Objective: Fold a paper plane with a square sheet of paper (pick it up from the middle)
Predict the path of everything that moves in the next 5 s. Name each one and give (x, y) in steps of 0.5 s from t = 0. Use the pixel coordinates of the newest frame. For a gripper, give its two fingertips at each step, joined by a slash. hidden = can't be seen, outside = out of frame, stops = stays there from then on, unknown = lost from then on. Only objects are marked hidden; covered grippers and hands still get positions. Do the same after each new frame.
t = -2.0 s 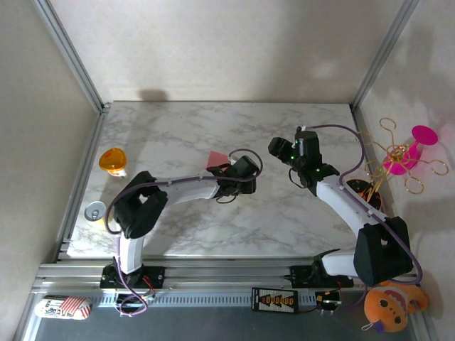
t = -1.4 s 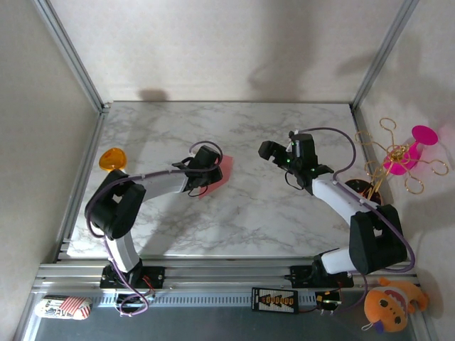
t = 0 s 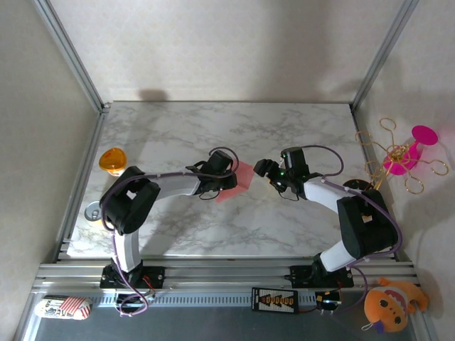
robot's left gripper: (230, 181)/(234, 181) (227, 182)/(229, 182) (226, 183)/(227, 183) (226, 183)/(227, 183) (226, 183)/(227, 183) (225, 183)/(227, 182) (219, 176)/(232, 175) (221, 179)/(239, 189) (229, 183)/(239, 192) (233, 186)/(239, 193) (234, 188)/(240, 194)
robot's right gripper: (256, 170)/(268, 180) (253, 174)/(262, 183) (242, 183)/(249, 190) (238, 182)/(243, 187) (239, 183)/(243, 187) (241, 181)/(242, 181) (247, 176)/(247, 176) (250, 179)/(250, 179) stops

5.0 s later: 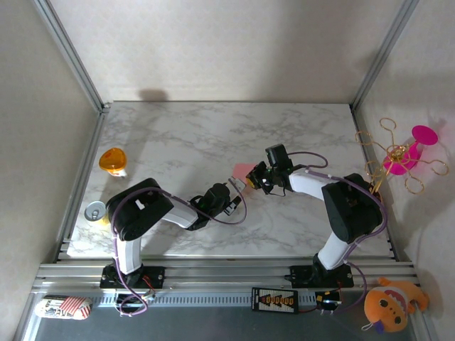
robot's right gripper: (247, 180)/(248, 181) (247, 181)/(248, 182) (245, 174)/(251, 184) (253, 165)/(263, 176) (250, 170)/(262, 176) (245, 176)/(257, 181) (244, 177)/(256, 182) stops

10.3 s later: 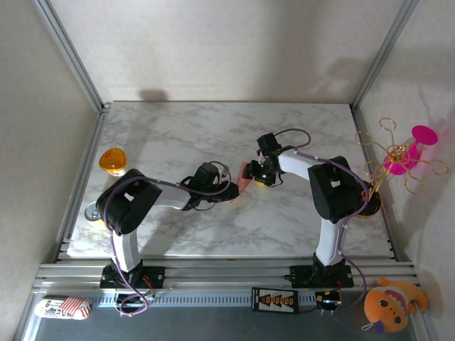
robot's right gripper: (248, 181)/(259, 185) (248, 181)/(259, 185) (247, 181)/(259, 185) (246, 180)/(259, 185) (248, 167)/(262, 172) (241, 172)/(245, 174) (238, 179)/(242, 180) stops

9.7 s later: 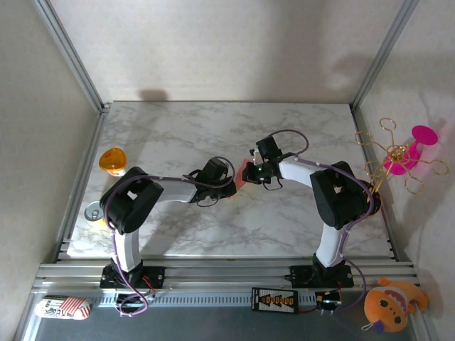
robot's right gripper: (244, 179)/(244, 179) (240, 184)/(240, 184) (239, 184)/(239, 184) (239, 184)/(239, 184) (240, 183)/(240, 183) (246, 172)/(246, 172) (246, 174)/(246, 174) (245, 176)/(245, 176) (250, 172)/(250, 172) (266, 158)/(266, 158) (243, 168)/(243, 169)

